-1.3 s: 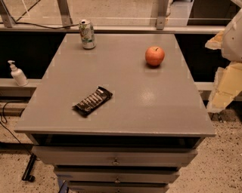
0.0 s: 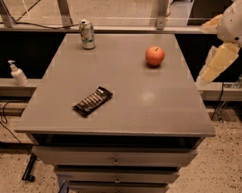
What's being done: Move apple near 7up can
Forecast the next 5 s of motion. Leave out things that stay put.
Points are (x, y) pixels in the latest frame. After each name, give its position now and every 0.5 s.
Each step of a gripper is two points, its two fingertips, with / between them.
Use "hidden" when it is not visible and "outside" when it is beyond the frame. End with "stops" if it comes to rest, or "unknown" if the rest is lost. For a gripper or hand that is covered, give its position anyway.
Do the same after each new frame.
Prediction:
red apple: (155, 56) (155, 56) (155, 56) (155, 56) (155, 56) (155, 56) (155, 56) (154, 56) (152, 49) (147, 39) (140, 35)
robot gripper with yellow fingers: (200, 83)/(201, 29) (193, 77)/(197, 26) (185, 73)/(193, 26) (168, 70)/(182, 33) (156, 68)/(175, 38) (148, 68)/(168, 43) (143, 65)/(158, 46) (145, 62)/(153, 50) (143, 54)/(148, 44) (138, 43)/(144, 34) (131, 39)/(137, 31)

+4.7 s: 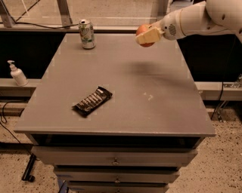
red apple: (146, 35) (137, 35) (123, 35) (113, 38) (107, 40) (102, 42) (100, 45) stops
robot gripper with yellow fingers: (137, 40)/(143, 31) (128, 39)/(133, 31) (114, 38)/(120, 30) (104, 41)/(110, 33) (98, 44)/(104, 35) (93, 47)/(100, 38) (92, 49)/(99, 40) (92, 50)/(99, 41) (92, 50)/(99, 41) (91, 51)/(100, 40) (87, 53)/(102, 37)

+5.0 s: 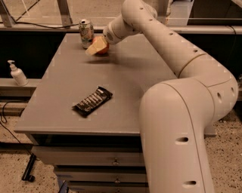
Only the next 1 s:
robot gripper with yellow fingers: (87, 53)/(102, 37) (93, 51)/(112, 33) (106, 51)/(127, 33)

